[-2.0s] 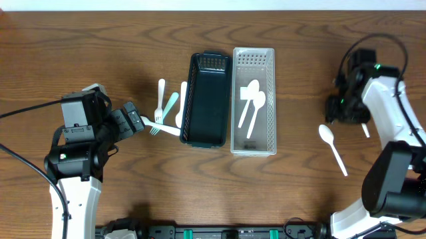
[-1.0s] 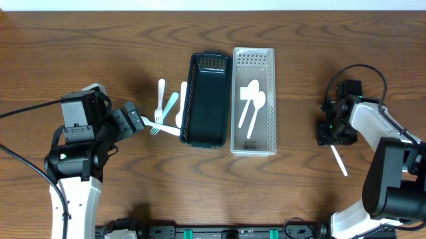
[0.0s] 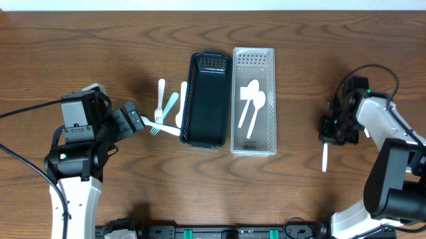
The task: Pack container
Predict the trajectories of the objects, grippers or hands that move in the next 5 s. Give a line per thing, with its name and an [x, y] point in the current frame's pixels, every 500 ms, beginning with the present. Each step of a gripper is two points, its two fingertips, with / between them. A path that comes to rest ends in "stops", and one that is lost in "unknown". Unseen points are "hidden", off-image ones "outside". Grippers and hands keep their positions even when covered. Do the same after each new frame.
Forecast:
white plastic spoon: [326, 144] [283, 92] [242, 108] [240, 109] stops
white plastic spoon: [358, 110] hidden [358, 110] [358, 110] [358, 110] [358, 110] [358, 110] [342, 107] [299, 96] [256, 94] [246, 97]
robot's left gripper: [105, 125]/[137, 111] [105, 125]/[137, 111] [105, 125]/[137, 111] [105, 125]/[137, 111] [105, 125]/[137, 111] [104, 124]/[137, 110] [104, 124]/[137, 110] [104, 124]/[137, 110] [104, 123]/[136, 110] [107, 131]/[140, 120] [117, 132]/[145, 117]
robot's right gripper: [325, 140]/[325, 140] [280, 91]/[280, 91] [247, 100]/[259, 100] [338, 70]/[355, 72] [348, 107]/[364, 110] [347, 112]/[365, 115] [349, 107]/[365, 108] [352, 114]/[352, 114] [310, 77]/[310, 77] [251, 88]/[263, 89] [298, 64]/[319, 68]

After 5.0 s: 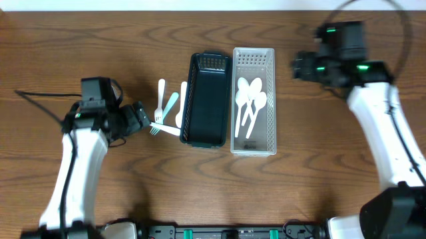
white plastic fork: [160, 125] [160, 125] [160, 127] [157, 128] [162, 116] [185, 107] [204, 100] [201, 100] stops
robot's left gripper: [117, 132]/[145, 117] [137, 129]/[147, 108] [142, 125]/[147, 113] [146, 121]/[147, 119] [137, 85]/[137, 85] [196, 93]/[197, 93] [176, 89]/[198, 92] [134, 95]/[154, 97] [144, 105]/[161, 107] [150, 110]/[165, 112] [153, 112]/[163, 113]
robot's right gripper: [298, 64]/[319, 68] [317, 83]/[337, 89] [317, 84]/[337, 89] [318, 87]/[336, 92] stops

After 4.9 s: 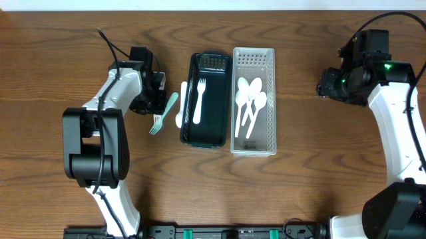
white plastic fork: [159, 102] [159, 102] [158, 106] [164, 83] [209, 78] [214, 95] [216, 102] stops
mint green plastic fork: [164, 114] [165, 115] [166, 117] [166, 118] [166, 118] [166, 118] [166, 118] [166, 118] [166, 118] [164, 100] [174, 93]
robot's left gripper: [153, 111]/[162, 112] [154, 113]/[162, 114] [155, 117]/[160, 118] [151, 93]/[157, 94] [198, 93]/[206, 96] [169, 90]/[193, 96] [151, 97]/[169, 100] [157, 109]/[171, 112] [160, 119]/[171, 123] [162, 123]/[163, 124] [177, 75]/[179, 75]

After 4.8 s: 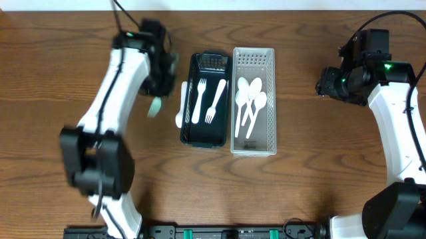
mint green plastic fork: [163, 88] [190, 102] [205, 110] [205, 111] [208, 111] [212, 112] stops
white plastic spoon: [181, 106] [181, 106] [181, 106] [181, 106] [182, 106] [182, 106] [183, 106] [185, 106] [185, 106] [182, 106] [170, 107]
dark green plastic basket: [206, 100] [206, 100] [206, 100] [206, 100] [210, 100] [214, 100] stops
robot's left gripper: [161, 90]/[162, 90] [194, 92]/[202, 95] [164, 82]/[185, 84] [163, 93]/[179, 94] [173, 101]/[189, 102] [175, 103]/[183, 104] [172, 111]/[181, 113] [175, 107]/[185, 108] [179, 104]/[192, 104] [172, 112]/[185, 113] [154, 116]/[165, 117]

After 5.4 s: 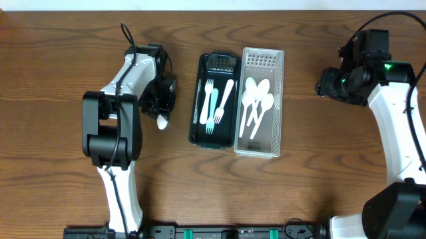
white plastic spoon: [167, 107] [167, 109] [168, 110] [167, 112] [166, 112] [164, 133] stops
robot's left gripper: [159, 118]/[167, 120] [161, 121]/[166, 122] [160, 122]/[174, 122] [160, 120]/[174, 120] [160, 122]/[170, 122] [161, 124]/[169, 124] [157, 127]/[166, 127] [150, 136]/[168, 136] [151, 146]/[169, 144] [156, 145]/[174, 143] [157, 149]/[174, 147]

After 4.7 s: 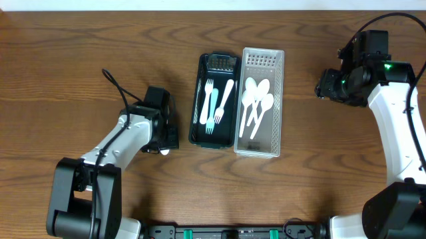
white plastic spoon: [164, 133] [164, 133] [165, 136] [193, 112] [216, 97] [218, 111] [215, 113] stops
robot's left gripper: [157, 146]/[174, 144] [158, 148]/[173, 146] [160, 150]/[169, 150] [167, 115]/[177, 115] [198, 112]/[213, 117] [196, 99]/[216, 105] [142, 98]/[167, 98] [106, 102]/[136, 100] [70, 142]/[118, 138] [66, 158]/[116, 153] [66, 158]/[116, 154]
robot's right gripper: [316, 89]/[335, 95] [316, 89]/[335, 95] [316, 89]/[335, 95] [316, 88]/[335, 93] [315, 87]/[336, 93] [309, 85]/[315, 87] [275, 88]/[279, 89] [299, 74]/[306, 76] [359, 82]/[384, 76] [337, 125]/[387, 112] [328, 142]/[374, 129]

